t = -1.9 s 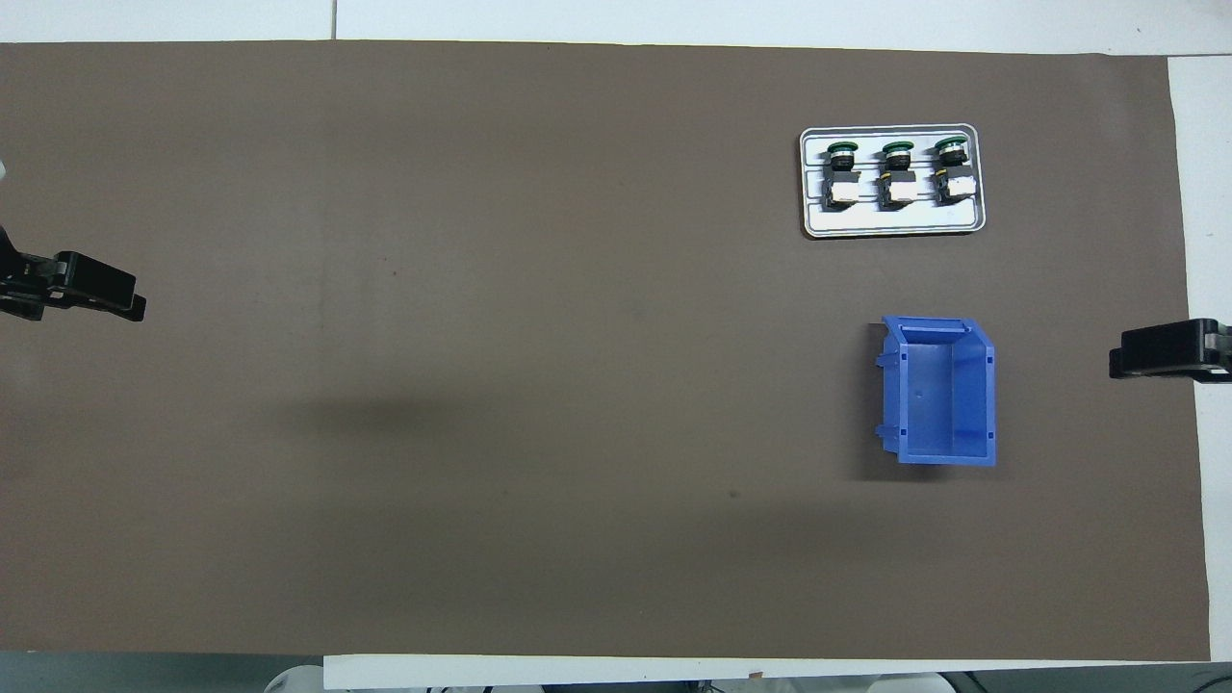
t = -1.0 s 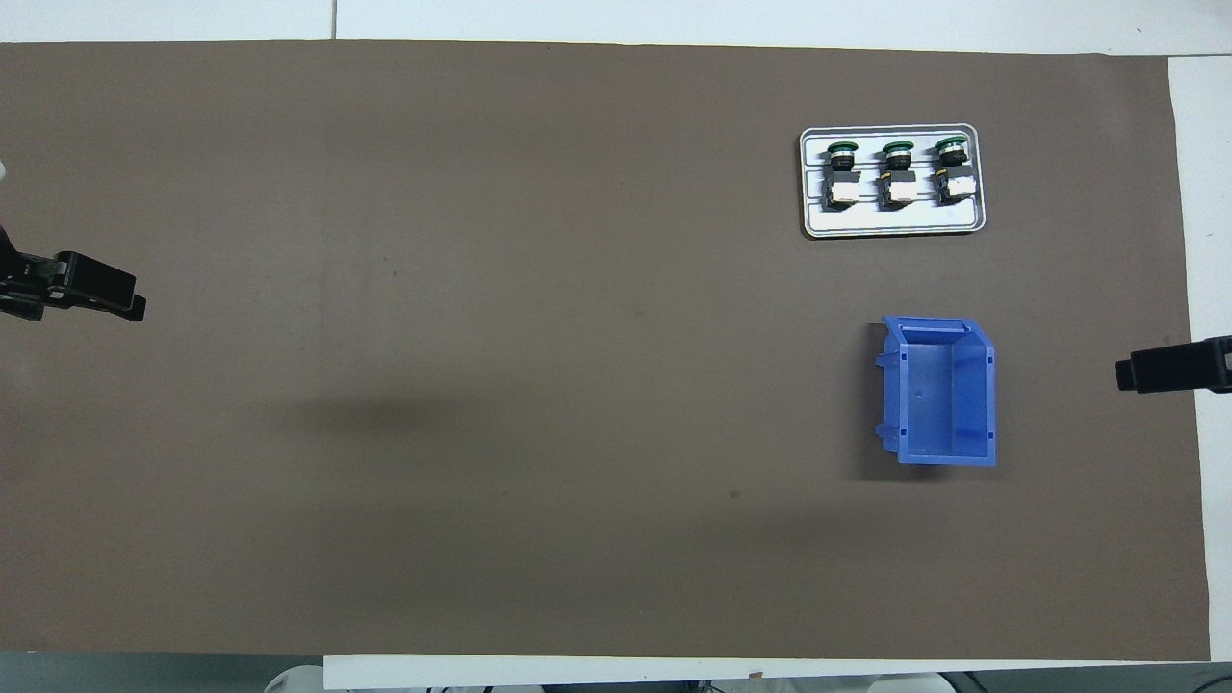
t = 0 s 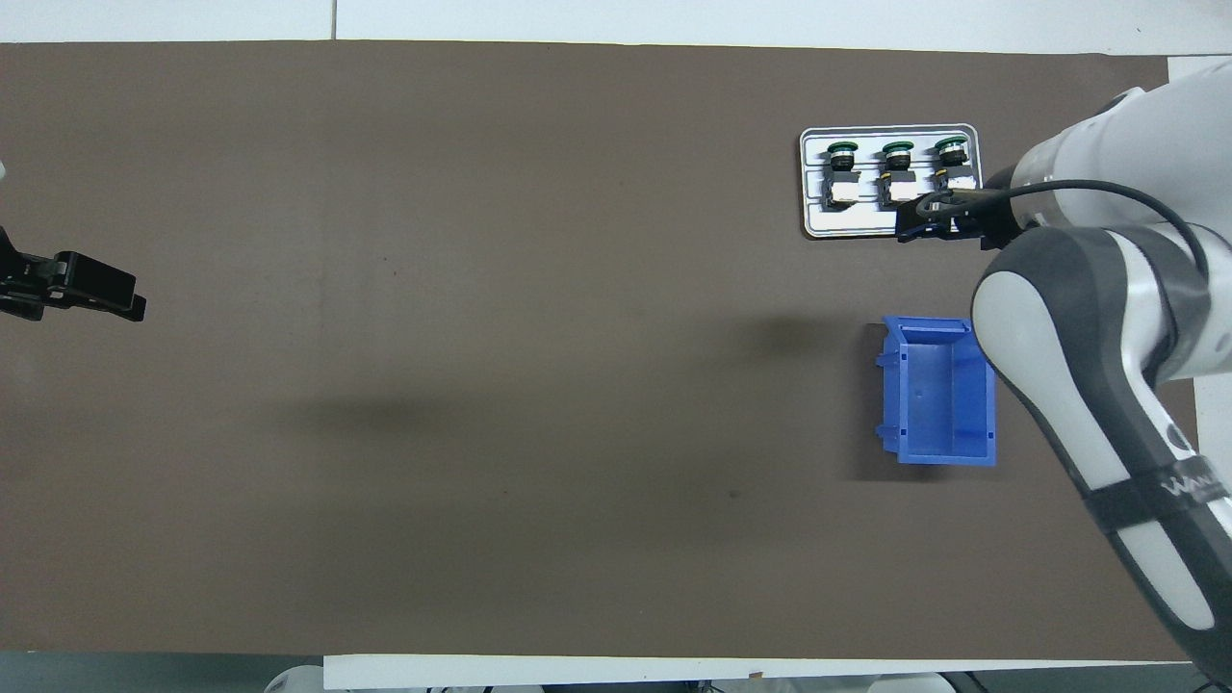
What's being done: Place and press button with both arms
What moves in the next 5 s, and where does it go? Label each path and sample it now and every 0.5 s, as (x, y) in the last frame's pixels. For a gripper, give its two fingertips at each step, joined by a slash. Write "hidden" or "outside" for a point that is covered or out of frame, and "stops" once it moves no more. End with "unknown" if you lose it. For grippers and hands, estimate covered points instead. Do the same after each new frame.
robot's right gripper: (978, 239)/(903, 232) (941, 220)/(872, 220) (919, 196)/(854, 200) (911, 203)/(847, 208) (896, 210)/(835, 215) (900, 188)/(838, 194) (902, 152)/(839, 159) (863, 153)/(804, 158) (874, 156)/(815, 162) (859, 166)/(821, 170) (850, 171)/(827, 173)

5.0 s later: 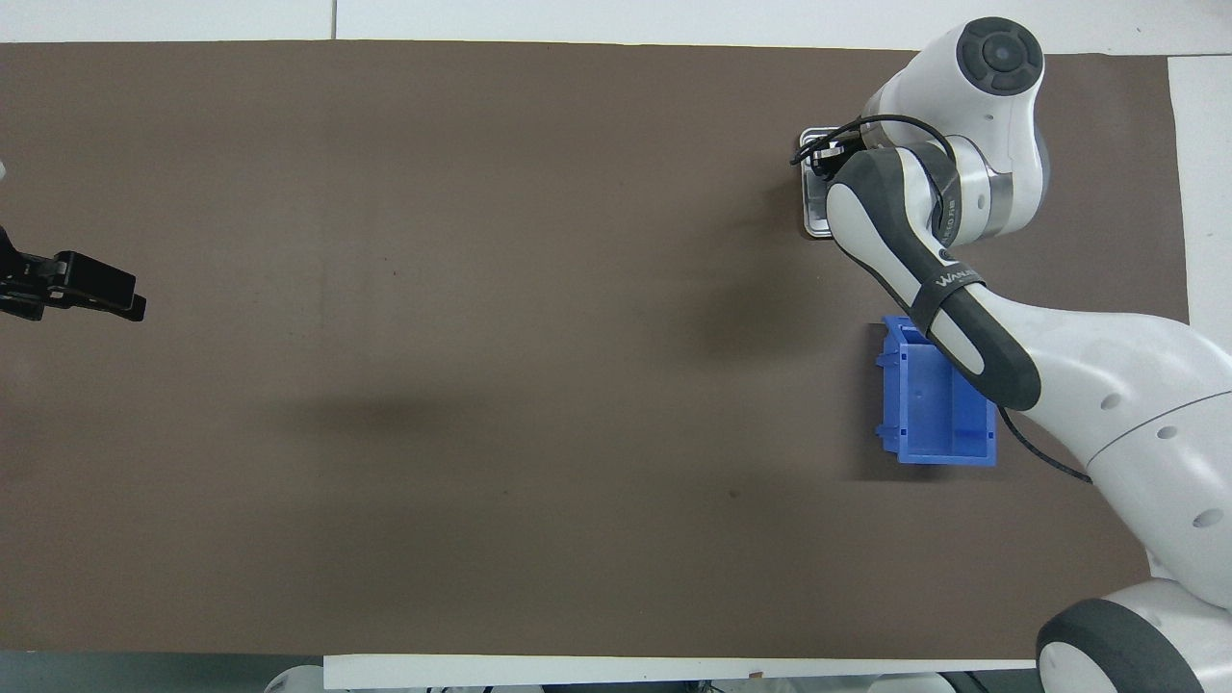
green push button: (843, 175) (846, 179) hidden hidden hidden (599, 337) hidden hidden hidden hidden (595, 372)
robot's left gripper: (131, 309)/(35, 309) (131, 309)/(35, 309) (131, 309)/(35, 309) (131, 309)/(35, 309) (131, 309)/(35, 309) (131, 309)/(35, 309) (131, 309)/(35, 309) (131, 309)/(35, 309) (133, 300)/(35, 318) (155, 262)/(74, 327) (287, 243)/(271, 332)
robot's right gripper: (851, 171)/(828, 173) (869, 165)/(843, 163) (841, 196)/(816, 183) (752, 245)/(736, 222) (669, 296)/(660, 271) (615, 333)/(610, 308) (608, 374)/(604, 351) (612, 394)/(605, 353) (633, 404)/(611, 339) (706, 350)/(662, 292) (803, 287)/(740, 240)

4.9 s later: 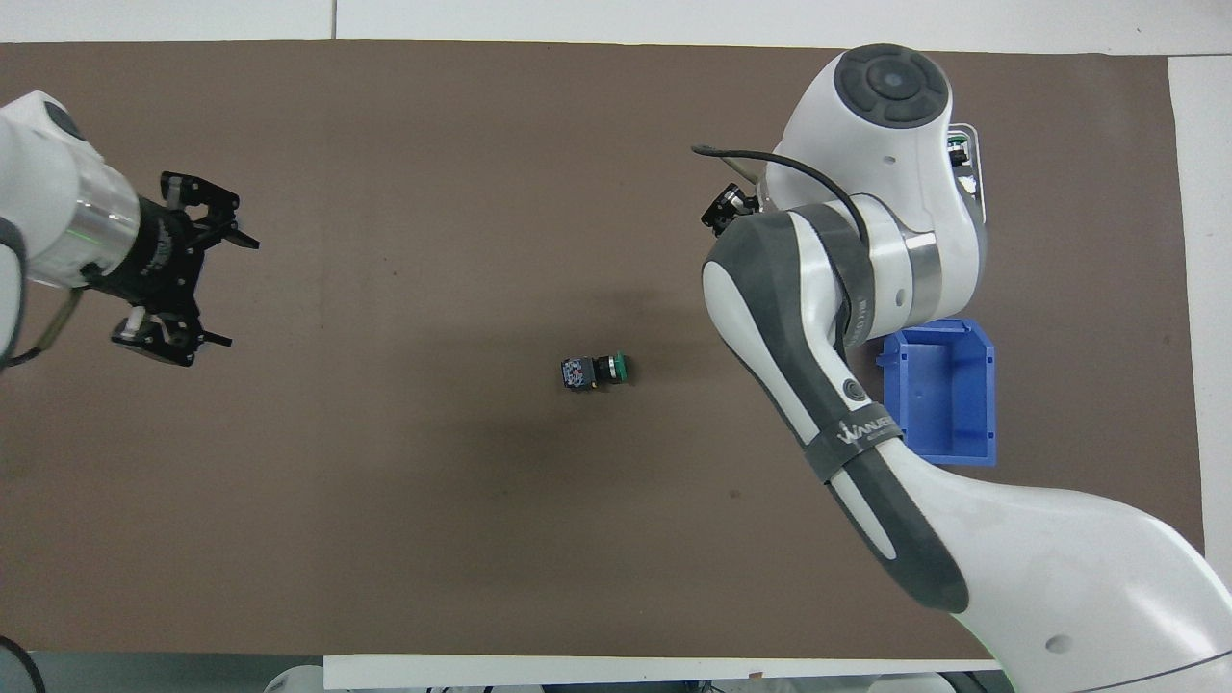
green push button: (595, 372) (595, 372) (595, 372) hidden hidden hidden hidden hidden hidden (626, 293) (608, 276)
robot's left gripper: (241, 246)/(213, 336) (468, 272)/(478, 349) (560, 310)/(575, 376) (596, 327)/(614, 392) (604, 336)/(622, 400) (613, 351)/(630, 412) (620, 366)/(627, 393) (618, 358)/(626, 385) (609, 308)/(620, 335) (632, 284)/(642, 314) (618, 255)/(628, 284)
robot's right gripper: (781, 299)/(721, 250) (909, 248)/(831, 215) (1048, 255)/(956, 231) (1147, 279)/(1044, 264) (1169, 296)/(1058, 284) stops

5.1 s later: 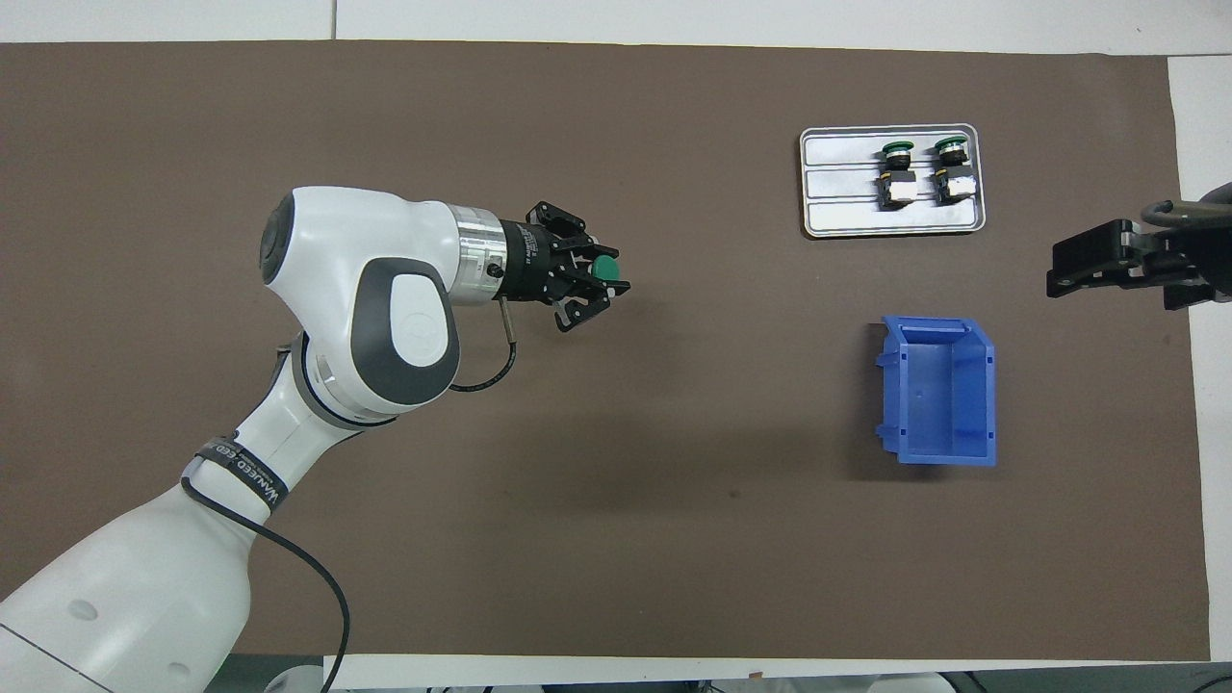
green push button: (603, 271) (603, 287) (608, 292) (612, 294) (611, 301) (604, 304) (599, 306) (594, 309) stops
robot's left gripper: (606, 251)/(616, 279) (610, 267)/(619, 296) (618, 270)/(626, 299) (622, 271)/(629, 300) (626, 282)/(633, 310) (614, 283)/(620, 309) (610, 287)/(616, 313) (605, 279)/(614, 323) (593, 269)/(606, 331) (569, 255)/(576, 323) (573, 210)/(562, 289)

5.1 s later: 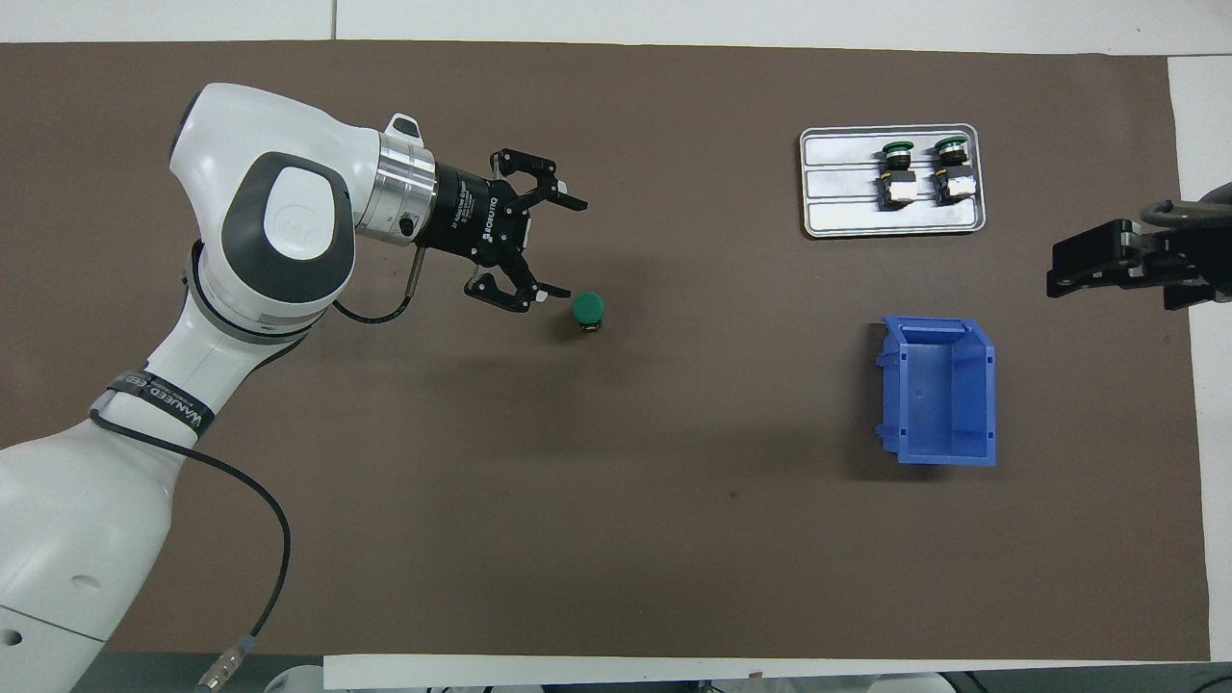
robot's left gripper: (578, 205)/(562, 286) (579, 244)/(537, 315) (612, 286)/(553, 337) (571, 293)/(548, 307) (562, 300)/(561, 300) (586, 301)/(585, 301) (589, 294)/(588, 295) (586, 300)/(585, 301) (586, 301)/(586, 301) (589, 300)/(584, 302) (586, 276)/(566, 287)
robot's right gripper: (1167, 297)/(1056, 285) (1167, 297)/(1056, 285) (1167, 297)/(1056, 285) (1167, 297)/(1056, 285) (1167, 297)/(1056, 285) (1167, 297)/(1056, 285) (1167, 297)/(1056, 285) (1167, 297)/(1056, 285) (1166, 298)/(1056, 286) (1157, 327)/(1046, 318) (1159, 319)/(1049, 317)

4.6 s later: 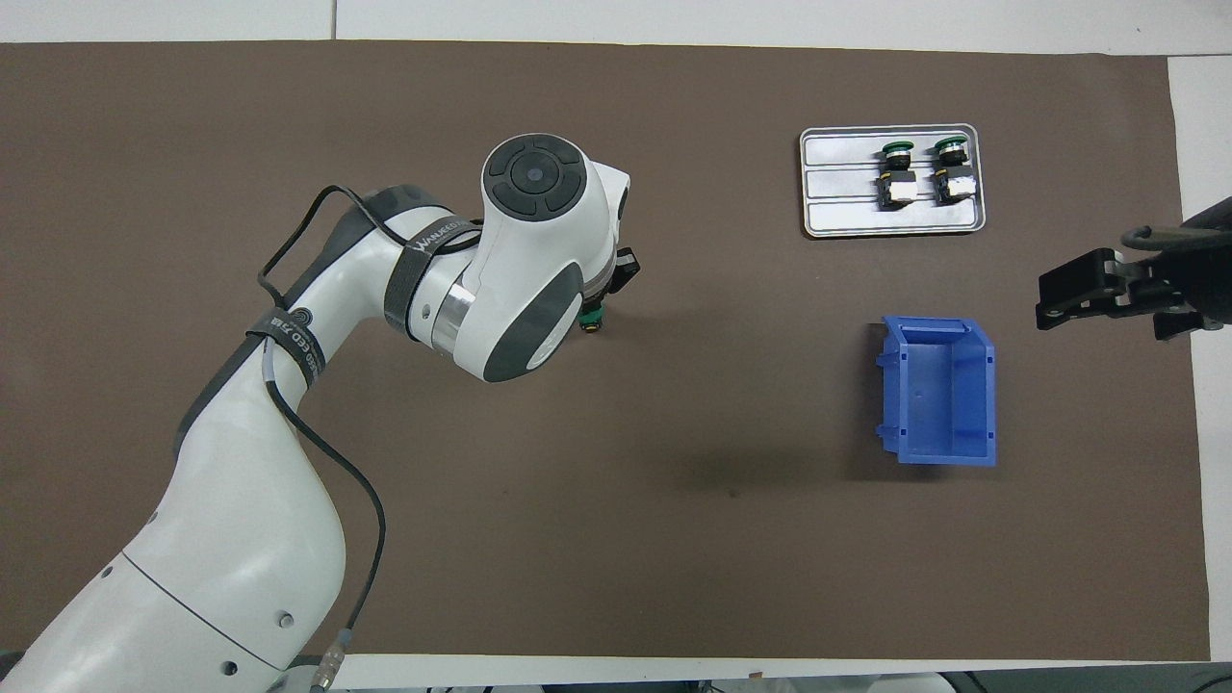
robot's left gripper: (592, 297)/(582, 302) (579, 267)/(553, 282) (486, 228)/(412, 276) (286, 236)/(196, 268) (143, 287)/(42, 306) (147, 299)/(47, 307) (156, 300)/(55, 306) (148, 299)/(48, 307) (133, 299)/(33, 309) stops
robot's right gripper: (1157, 327)/(1046, 318) (1159, 317)/(1049, 319) (1139, 302)/(1034, 318) (1063, 275)/(961, 291) (896, 265)/(804, 260) (732, 277)/(653, 266) (711, 302)/(639, 309) (676, 287)/(606, 296) (632, 288)/(567, 300) (616, 290)/(554, 302) (619, 298)/(566, 307)

